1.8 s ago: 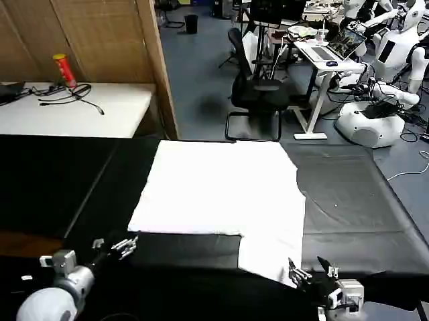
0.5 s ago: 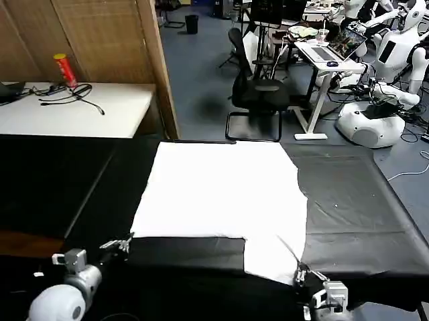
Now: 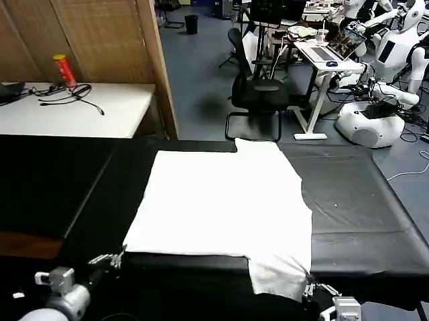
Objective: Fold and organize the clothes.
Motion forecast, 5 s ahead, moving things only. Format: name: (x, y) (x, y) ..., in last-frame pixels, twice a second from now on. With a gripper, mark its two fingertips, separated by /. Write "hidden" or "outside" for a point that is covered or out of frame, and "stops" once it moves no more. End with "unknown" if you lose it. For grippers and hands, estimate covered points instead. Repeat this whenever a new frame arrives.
white T-shirt: (228, 211) (228, 204) (226, 198) (225, 191) (223, 186) (224, 188) (224, 190) (224, 194) (222, 205) (221, 214) (221, 214)
robot's left gripper: (129, 246)/(129, 246) (132, 226)/(132, 226) (136, 200)/(136, 200) (139, 196)/(139, 196) (129, 194)/(150, 192) (131, 207)/(152, 207) (141, 217)/(141, 217) (136, 226)/(136, 226) (118, 247)/(142, 249) (107, 245)/(133, 248) (120, 186)/(142, 186)
robot's right gripper: (307, 266)/(307, 266) (305, 220)/(305, 220) (298, 194)/(298, 194) (292, 191)/(292, 191) (282, 195)/(303, 193) (294, 214)/(315, 211) (298, 220)/(300, 220) (311, 236)/(311, 236) (297, 256)/(323, 252) (294, 245)/(320, 241) (282, 177)/(305, 173)

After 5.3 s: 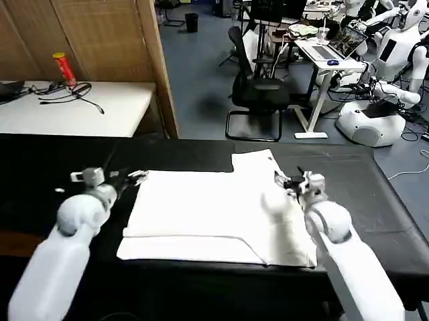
white T-shirt: (221, 214) (221, 214) (221, 214) (221, 214) (220, 214) (220, 214) (219, 215) (217, 221) (216, 227) (217, 230) (216, 231)
robot's left gripper: (132, 168)/(152, 167) (139, 169)/(157, 167) (142, 171)/(156, 170) (150, 174)/(150, 174) (149, 167)/(149, 167) (146, 164)/(146, 164) (136, 170)/(136, 170) (135, 181)/(135, 181) (129, 194)/(129, 194) (126, 216)/(126, 216) (125, 234)/(125, 234)
robot's right gripper: (274, 164)/(294, 161) (274, 158)/(293, 157) (270, 161)/(288, 159) (277, 163)/(278, 163) (278, 157)/(278, 157) (279, 157)/(279, 157) (286, 160)/(286, 160) (292, 174)/(292, 174) (297, 197)/(297, 197) (294, 216)/(294, 216) (294, 219)/(294, 219)

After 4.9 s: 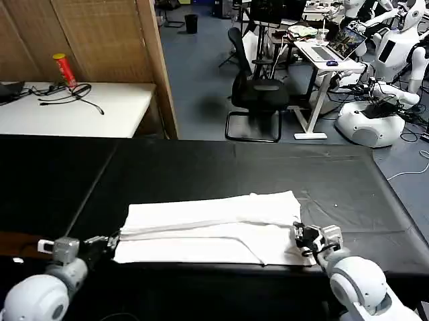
robot's left gripper: (125, 231)/(125, 231) (108, 234)/(133, 238) (116, 212)/(140, 212) (118, 202)/(139, 199) (128, 207)/(131, 206) (115, 209)/(136, 205) (127, 206)/(146, 201) (138, 206)/(138, 206) (142, 197)/(142, 197) (131, 190)/(152, 189) (125, 199)/(147, 198)
robot's right gripper: (294, 219)/(294, 219) (287, 222)/(310, 214) (292, 193)/(315, 190) (280, 189)/(300, 189) (282, 191)/(291, 191) (286, 192)/(287, 192) (285, 192)/(286, 192) (285, 192)/(286, 192) (293, 187)/(294, 187) (287, 187)/(307, 185) (293, 186)/(316, 185)

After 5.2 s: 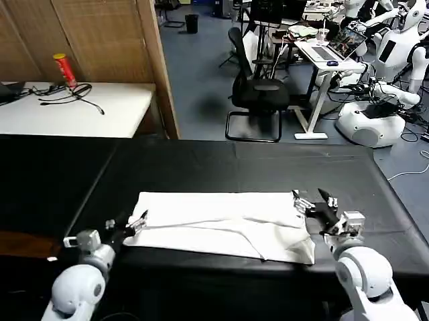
white T-shirt: (220, 225) (220, 225) (212, 224) (184, 221) (168, 220) (187, 221) (192, 222) stops
robot's left gripper: (128, 209)/(150, 207) (135, 218)/(144, 217) (143, 220)/(143, 220) (100, 206)/(100, 206) (100, 200)/(100, 200) (178, 204)/(178, 204) (212, 201)/(212, 201) (220, 209)/(220, 209) (231, 217)/(252, 219) (185, 184)/(208, 191) (168, 190)/(191, 197)
robot's right gripper: (295, 186)/(318, 185) (293, 186)/(317, 185) (291, 183)/(315, 181) (293, 183)/(318, 181) (292, 187)/(317, 186) (296, 190)/(321, 190) (295, 191)/(319, 191) (293, 193)/(317, 193) (273, 196)/(296, 193) (228, 210)/(248, 198) (200, 211)/(217, 193)

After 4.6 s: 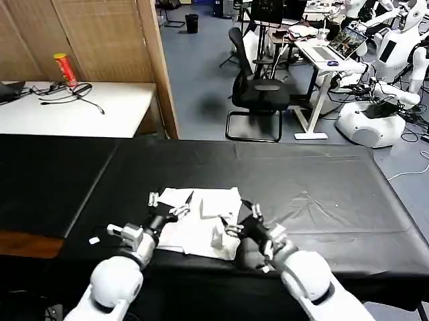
robot's left gripper: (177, 183)/(200, 191) (167, 191)/(190, 198) (166, 195)/(189, 202) (165, 197)/(188, 204) (165, 197)/(189, 204) (163, 199)/(186, 206) (162, 200)/(185, 206) (160, 202)/(184, 209) (160, 201)/(183, 207) (153, 199)/(176, 202) (152, 208)/(171, 206)
robot's right gripper: (222, 212)/(241, 198) (198, 212)/(214, 194) (198, 213)/(213, 195) (203, 212)/(210, 202) (220, 204)/(222, 202) (232, 202)/(252, 191) (218, 235)/(238, 219) (218, 242)/(230, 231) (227, 239)/(229, 238) (225, 251)/(246, 237) (243, 234)/(267, 223)

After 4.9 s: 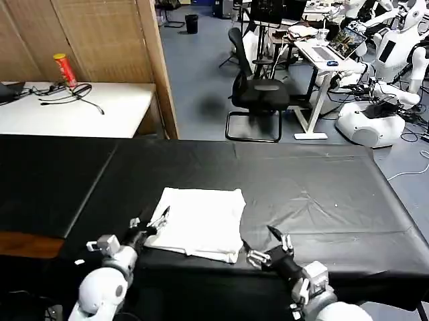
white T-shirt: (197, 224) (197, 224) (194, 223) (171, 219) (110, 202) (106, 199) (147, 217) (147, 217) (150, 217) (176, 216) (217, 216)
robot's left gripper: (151, 208)/(172, 207) (153, 208)/(168, 202) (160, 208)/(160, 208) (150, 203)/(150, 203) (94, 184)/(94, 184) (94, 162)/(94, 162) (174, 193)/(197, 203) (166, 183)/(190, 194) (157, 183)/(181, 194) (153, 184)/(177, 195) (144, 191)/(169, 197)
robot's right gripper: (240, 237)/(263, 226) (247, 227)/(271, 217) (247, 227)/(271, 217) (248, 225)/(272, 215) (251, 222)/(275, 212) (250, 225)/(274, 216) (234, 232)/(256, 226) (198, 227)/(218, 222) (182, 224)/(190, 222) (211, 220)/(211, 220) (255, 213)/(276, 208)

